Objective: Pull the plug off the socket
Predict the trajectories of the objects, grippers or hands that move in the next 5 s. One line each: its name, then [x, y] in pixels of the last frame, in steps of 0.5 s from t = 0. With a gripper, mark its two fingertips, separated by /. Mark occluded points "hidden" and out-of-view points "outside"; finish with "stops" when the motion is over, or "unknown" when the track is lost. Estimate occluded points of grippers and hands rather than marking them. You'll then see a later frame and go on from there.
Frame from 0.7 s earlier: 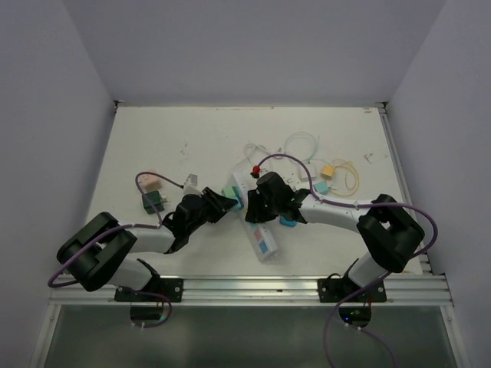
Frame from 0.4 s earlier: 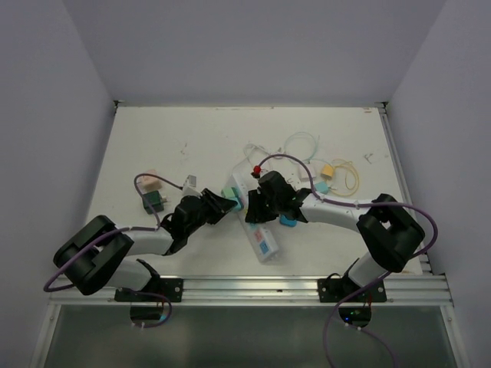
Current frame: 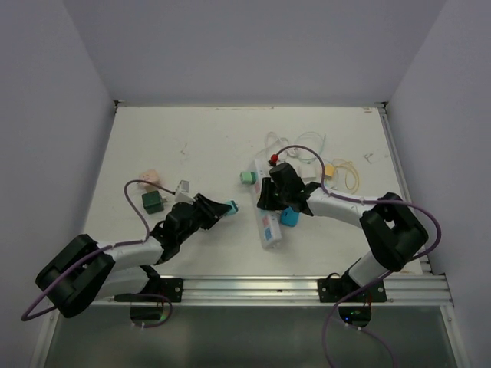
white power strip: [265, 203] [273, 205] [279, 202] [281, 200] [280, 203] [274, 210] [269, 215] [269, 216] [270, 215] [284, 205] [290, 194]
teal plug: [229, 209] [227, 209] [238, 199] [245, 192] [245, 192] [245, 192] hidden hidden hidden [245, 192] [245, 192]
light green plug: [248, 178] [254, 179] [260, 174] [262, 172] [260, 177] [251, 186] [246, 193] [245, 195] [243, 196] [236, 209] [242, 211]
robot's left gripper: [226, 209]/[230, 206] [220, 215]/[224, 211] [234, 197]/[238, 194] [241, 192]/[253, 183] [229, 191]/[243, 180] [229, 188]/[241, 179] [239, 194]/[247, 189] [245, 191]/[249, 188] [243, 192]/[248, 189] [233, 204]/[238, 202] [241, 210]/[247, 208]
robot's right gripper: [260, 205]/[267, 205] [268, 213]/[276, 212] [275, 201]/[282, 200] [277, 204]/[285, 202] [276, 207]/[284, 205] [269, 215]/[276, 212] [265, 219]/[272, 216] [264, 220]/[271, 217] [265, 219]/[272, 216] [286, 210]/[294, 209] [284, 193]/[292, 192]

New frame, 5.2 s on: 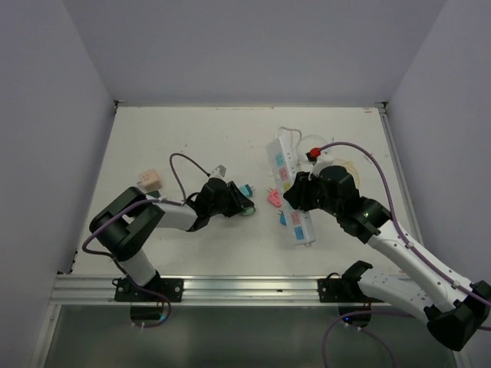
white power strip: [291, 191] [290, 190] [269, 175] [226, 164] [199, 174] [187, 183] stops
robot's left gripper: [247, 206]/[253, 204] [244, 208]/[258, 201] [222, 195]/[241, 186] [164, 171]/[189, 162] [144, 188]/[171, 180] [139, 189]/[168, 180] [137, 189]/[165, 180] [136, 189]/[164, 179] [124, 189]/[153, 178] [85, 184]/[116, 169] [68, 190]/[99, 172]
robot's right gripper: [286, 194]/[293, 192] [284, 193]/[292, 191] [266, 179]/[274, 177] [215, 163]/[223, 161] [196, 178]/[203, 177] [182, 183]/[189, 184] [184, 178]/[202, 181] [221, 147]/[244, 149] [311, 131]/[340, 137] [341, 160]/[373, 165] [370, 177]/[404, 183]

